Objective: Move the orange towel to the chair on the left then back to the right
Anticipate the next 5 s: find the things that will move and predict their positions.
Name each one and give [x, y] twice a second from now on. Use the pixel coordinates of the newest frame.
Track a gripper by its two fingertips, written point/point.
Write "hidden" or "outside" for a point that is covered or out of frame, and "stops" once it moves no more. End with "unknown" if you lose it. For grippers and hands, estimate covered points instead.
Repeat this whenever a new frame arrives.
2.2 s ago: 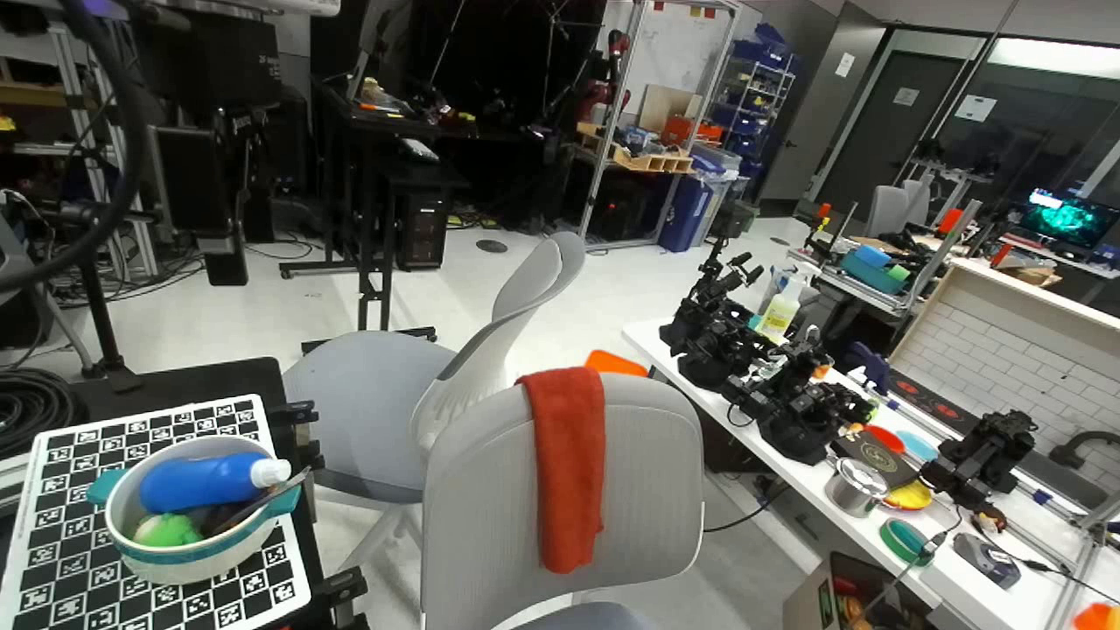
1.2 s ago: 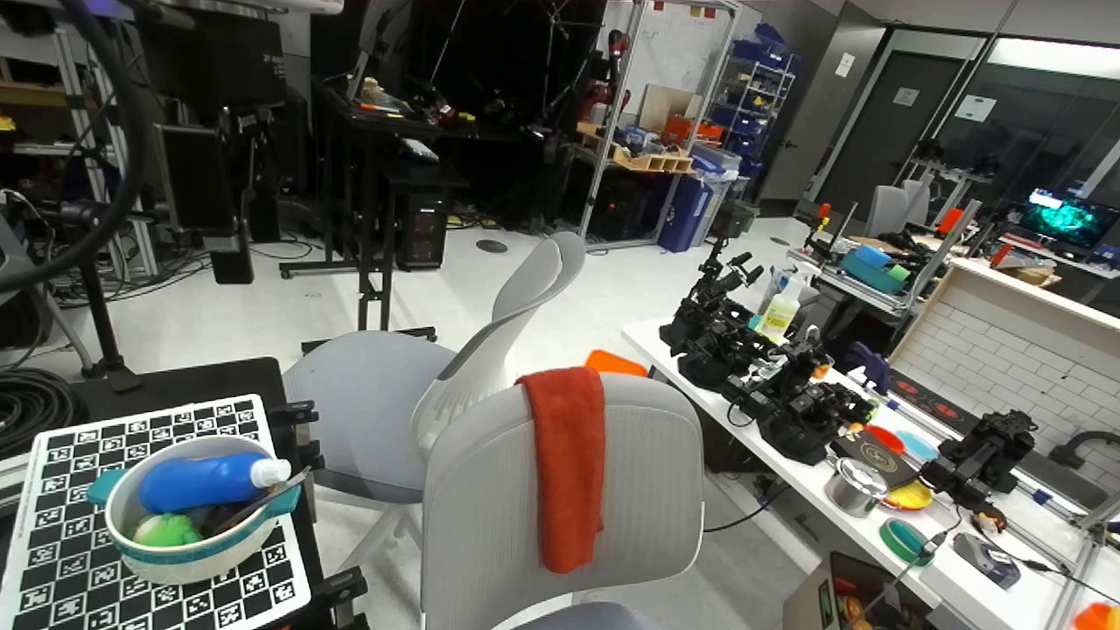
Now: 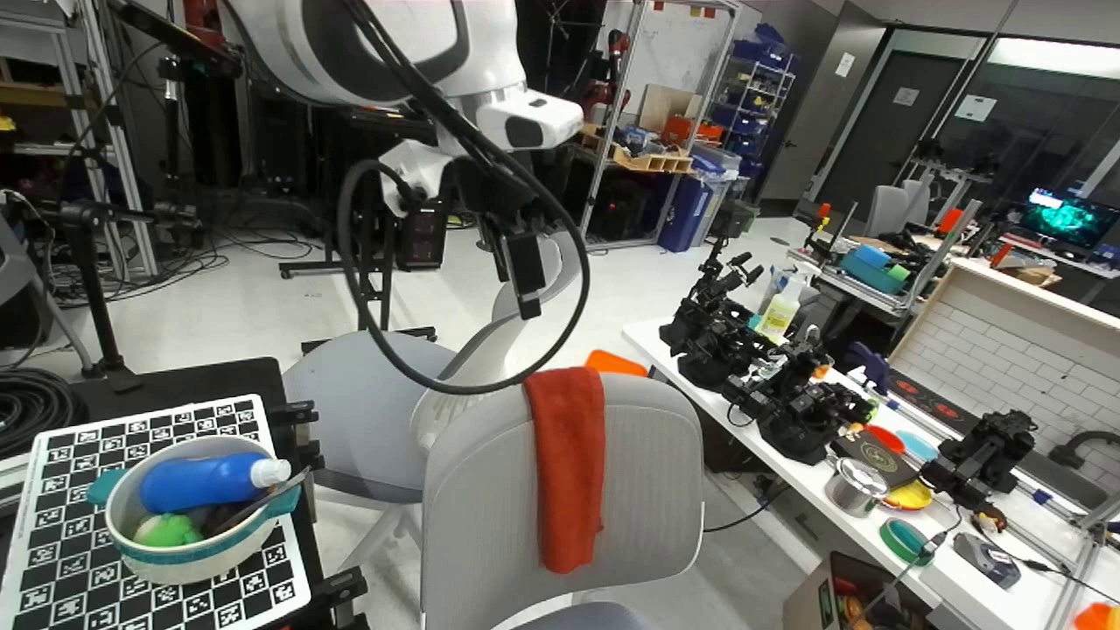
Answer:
orange towel: [567, 460] [567, 460] [567, 460] [567, 460] [567, 460] [567, 460] [567, 461] [569, 466] [569, 459] [570, 411] [591, 331]
gripper: [533, 315]/[511, 282] [567, 346]/[548, 316] [579, 368]/[562, 340] [587, 365]/[571, 338] [577, 367]/[563, 341] [568, 377]/[554, 350] [565, 378]/[557, 360] [555, 389]/[553, 384] [556, 385]/[555, 382] [572, 341]/[571, 339] [624, 224]/[621, 222]

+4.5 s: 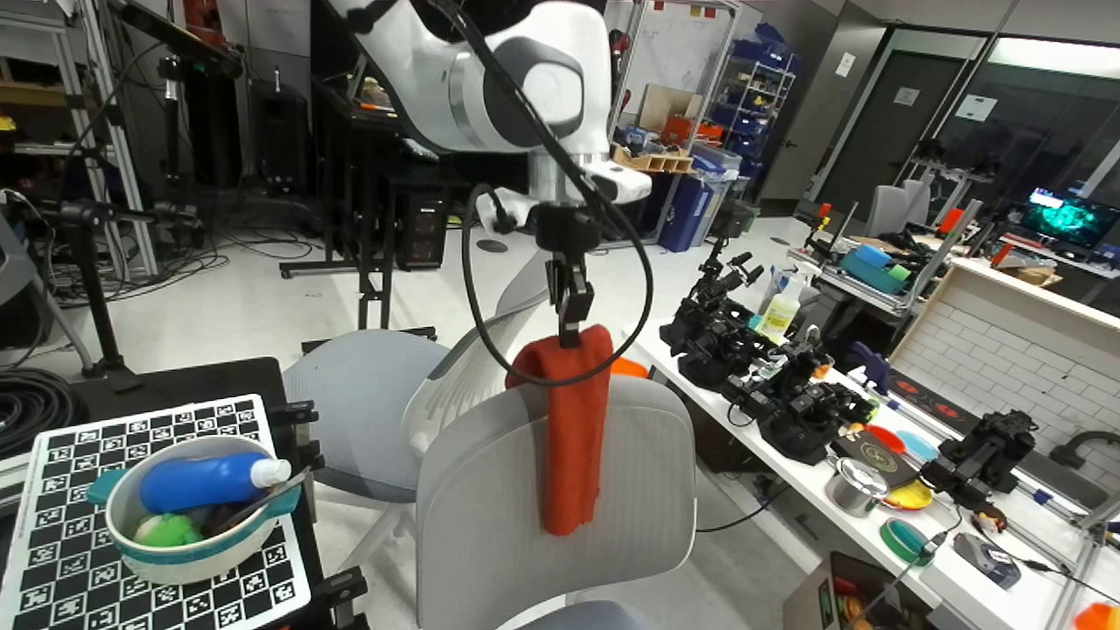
orange towel: [569, 416] [589, 336] [610, 256] [586, 253] [555, 261] [552, 275] [552, 290] [553, 305] stops
gripper: [569, 347]/[568, 345] [622, 231]/[619, 229] [629, 183]/[626, 181] [615, 138]/[612, 137] [562, 204]/[559, 202] [556, 224]/[554, 222] [579, 223]/[570, 219] [592, 225]/[565, 214] [577, 237]/[545, 222] [590, 223]/[544, 210] [599, 248]/[551, 234]

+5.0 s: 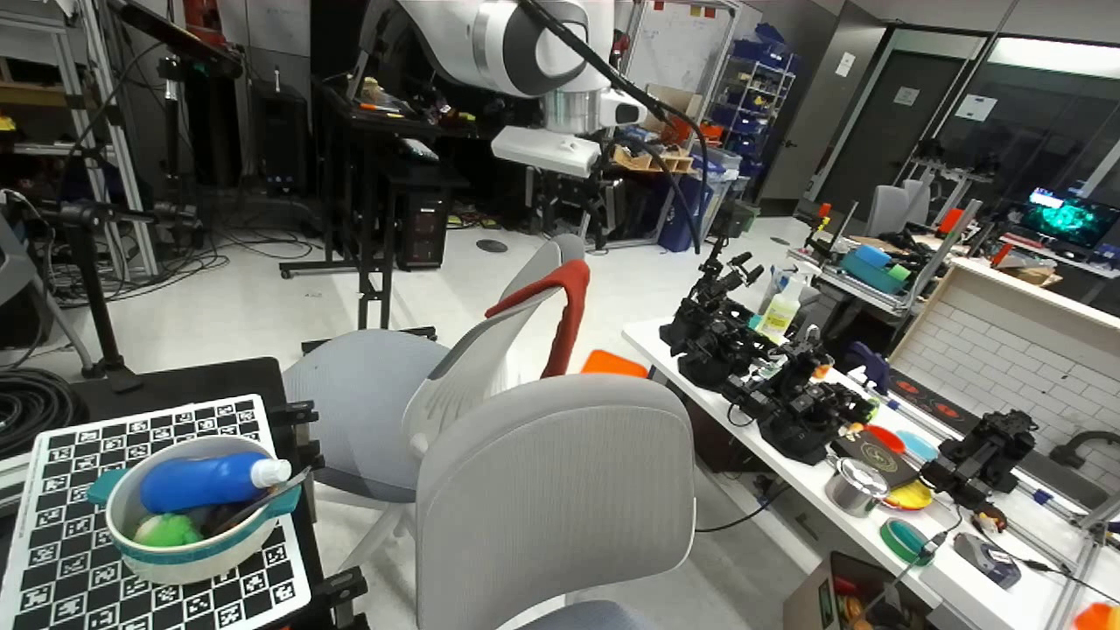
orange towel: [553, 306] [553, 306] [552, 307] [552, 301] [572, 260] [592, 218] [614, 206] [613, 255] [579, 318] [553, 352] [547, 344]
gripper: [599, 248]/[551, 234] [608, 272]/[563, 258] [585, 290]/[560, 280] [574, 276]/[572, 275] [584, 214]/[584, 214] [601, 151]/[601, 151] [661, 155]/[661, 155] [662, 204]/[662, 204] [618, 273]/[618, 273] [583, 308]/[583, 308] [570, 283]/[570, 283]

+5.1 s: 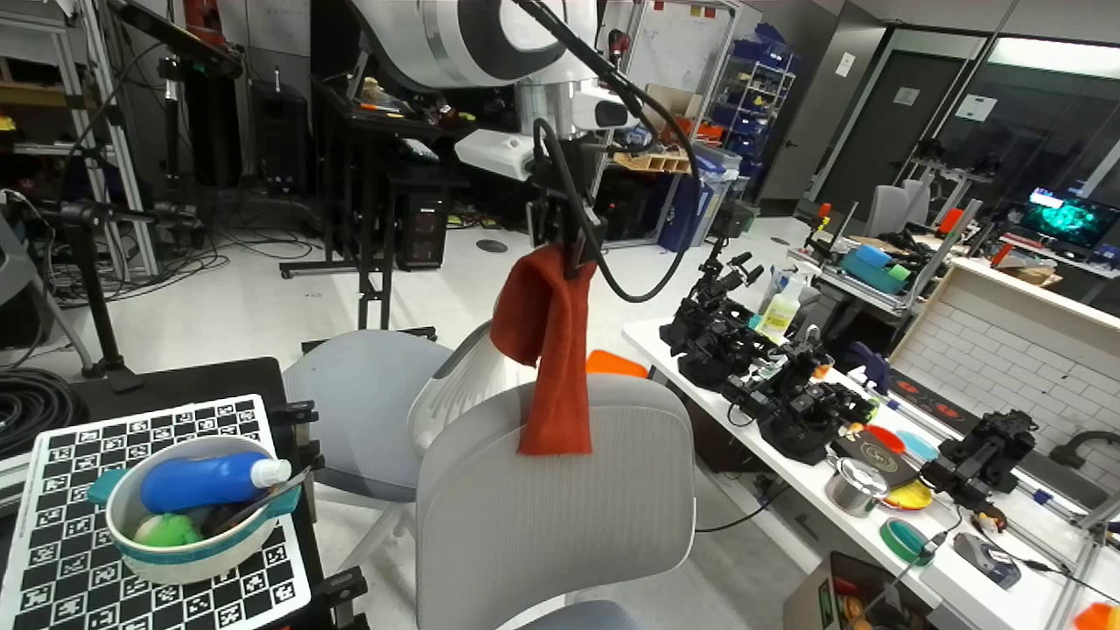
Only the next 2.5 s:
orange towel: [546, 343] [559, 374] [567, 397] [569, 423] [571, 448] [572, 469]
gripper: [572, 282]/[571, 281] [582, 317]/[581, 317] [591, 341]/[590, 341] [605, 352]/[593, 344] [637, 334]/[599, 314] [630, 305]/[587, 283]

